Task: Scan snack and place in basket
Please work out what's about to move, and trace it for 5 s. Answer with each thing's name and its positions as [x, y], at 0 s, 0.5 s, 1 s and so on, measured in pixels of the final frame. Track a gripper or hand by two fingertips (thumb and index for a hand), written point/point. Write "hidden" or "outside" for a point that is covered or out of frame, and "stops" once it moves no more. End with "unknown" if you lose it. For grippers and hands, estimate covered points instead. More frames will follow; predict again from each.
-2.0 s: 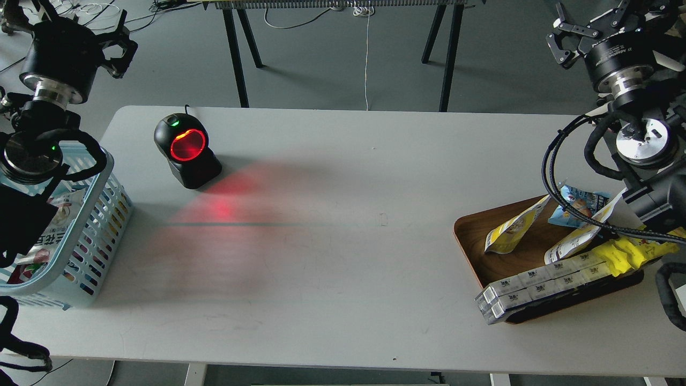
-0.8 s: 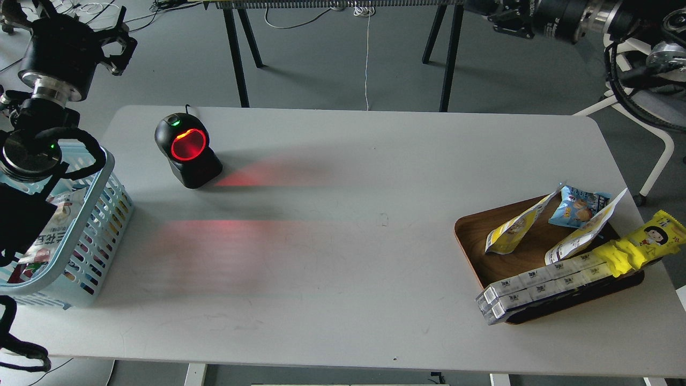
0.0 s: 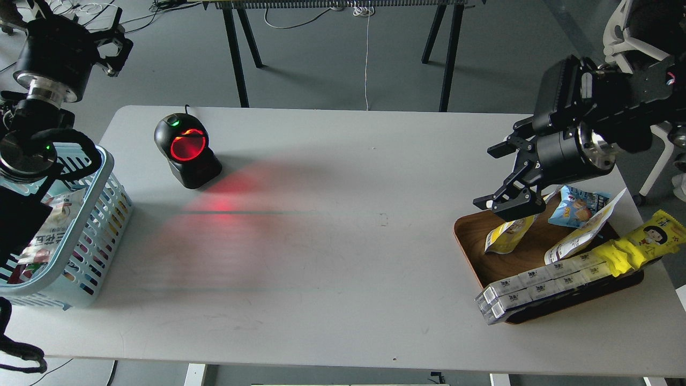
human hand: outside outside outside outside outside [684, 69]/[675, 83] [670, 60]/[662, 72] [666, 55]/[657, 66] [670, 55]/[662, 64] [663, 49]/[653, 58] [654, 42]/[642, 50]
robot's left gripper: outside/[125, 21] outside/[124, 23] outside/[127, 25] outside/[132, 28] outside/[135, 33] stops
robot's right gripper: [476, 205]/[489, 159] [525, 223]/[532, 175] [529, 225]/[538, 177] [538, 233]/[545, 186] [533, 232]/[538, 188] [529, 230]/[533, 189] [529, 231]/[534, 190] [530, 230]/[533, 194] [533, 231]/[537, 196] [538, 218]/[540, 202] [542, 204]/[542, 204]

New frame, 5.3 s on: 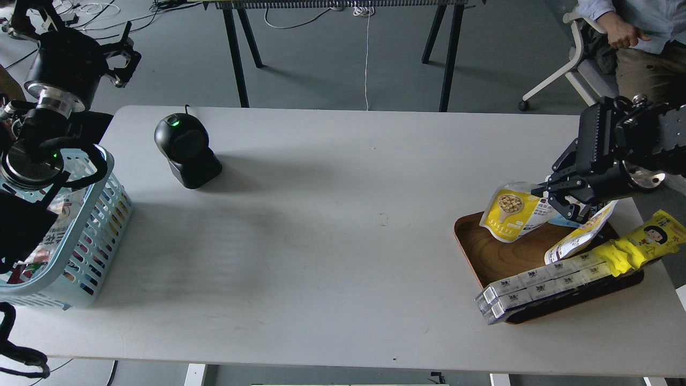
yellow and white snack pouch: [519, 211] [436, 201] [373, 207] [336, 216] [324, 219] [326, 220] [330, 221] stops
robot's left gripper: outside/[134, 33] outside/[132, 33] outside/[130, 33] [69, 1]/[131, 36] [68, 1]/[129, 36] [68, 1]/[130, 36] [65, 1]/[127, 36] outside/[121, 33] outside/[131, 16] outside [337, 114]/[307, 82]
robot's right gripper: [532, 193]/[532, 193] [455, 178]/[455, 178] [379, 186]/[379, 186] [340, 205]/[340, 205] [335, 207]/[335, 207] [338, 206]/[338, 205] [337, 216]/[336, 192] [350, 170]/[362, 125] [428, 55]/[456, 48] outside/[546, 24] outside/[593, 34]

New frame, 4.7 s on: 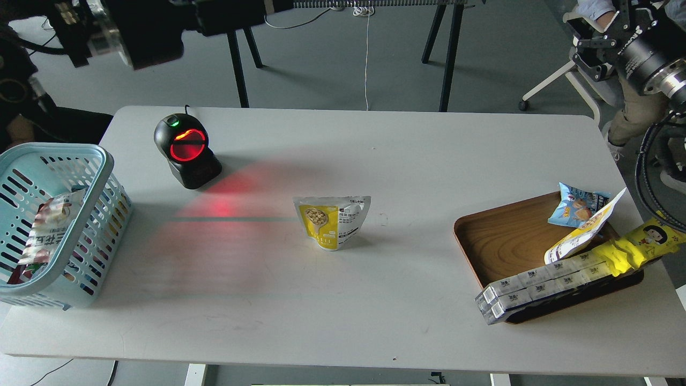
yellow and white snack pouch: [333, 220] [333, 220] [333, 220] [333, 219] [330, 217] [301, 198] [258, 179] [245, 173] [234, 167] [235, 182] [235, 185]
robot's left gripper: outside/[249, 4] [350, 161]/[327, 118] [350, 217]/[339, 189] [334, 203]/[333, 201] [334, 203]/[334, 203] [295, 173]/[295, 173] [249, 161]/[249, 161] [233, 158]/[233, 158] [229, 149]/[229, 149] [230, 162]/[230, 162] [231, 167]/[231, 167]
robot's right gripper: outside/[571, 25] [654, 5]/[593, 43] [637, 16]/[578, 50] [637, 16]/[578, 50] [637, 18]/[578, 52] [638, 14]/[579, 49] [642, 12]/[583, 47] [641, 14]/[582, 49] stops

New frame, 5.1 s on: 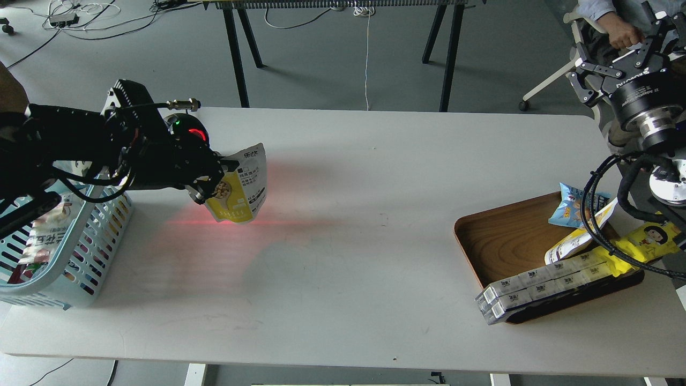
yellow and white snack pouch: [235, 184] [236, 161] [230, 162] [236, 150] [239, 153] [243, 161] [230, 161] [128, 144] [32, 148] [7, 209] [15, 250]
robot's left gripper: [229, 163]/[229, 163] [229, 141]/[229, 141] [222, 140]/[222, 140] [226, 128]/[226, 128] [230, 133]/[230, 133] [238, 140]/[238, 140] [236, 144]/[236, 144] [152, 118]/[152, 118] outside outside outside
robot's right gripper: [640, 15]/[581, 50] [641, 14]/[582, 50] [642, 14]/[583, 49] [642, 14]/[583, 50] [643, 14]/[584, 49] [644, 14]/[584, 50] [643, 15]/[584, 50] [648, 16]/[588, 51] [650, 15]/[590, 49] [655, 18]/[595, 52] [655, 18]/[595, 52]

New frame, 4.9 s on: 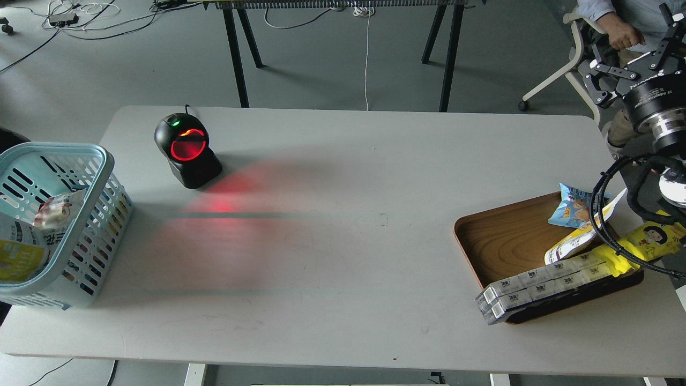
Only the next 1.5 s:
robot's right gripper: [655, 17]/[595, 52] outside/[613, 27] outside/[640, 3] outside/[611, 15]

